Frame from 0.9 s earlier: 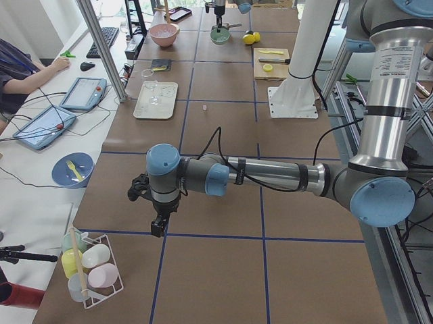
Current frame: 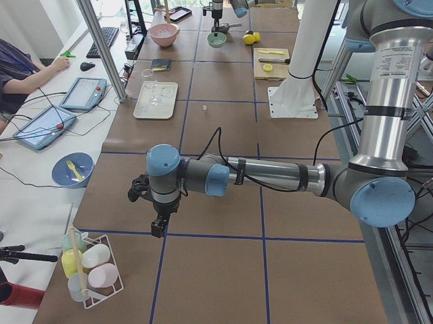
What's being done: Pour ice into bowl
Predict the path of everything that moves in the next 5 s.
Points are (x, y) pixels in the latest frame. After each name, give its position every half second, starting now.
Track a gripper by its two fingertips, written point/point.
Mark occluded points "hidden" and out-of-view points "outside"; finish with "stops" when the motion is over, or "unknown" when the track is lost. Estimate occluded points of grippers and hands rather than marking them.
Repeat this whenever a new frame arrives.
robot's left gripper: (162, 235)/(174, 213) (162, 235)/(174, 213) (162, 235)/(174, 213) (160, 237)/(172, 215) (163, 245)/(174, 221) (171, 254)/(181, 230) (173, 253)/(181, 228) (173, 242)/(179, 218) (176, 244)/(182, 219) stops
robot's right gripper: (217, 38)/(217, 38) (218, 39)/(217, 35) (217, 34)/(216, 29) (217, 17)/(214, 11) (224, 5)/(223, 0) (224, 4)/outside (222, 5)/(222, 1) stops

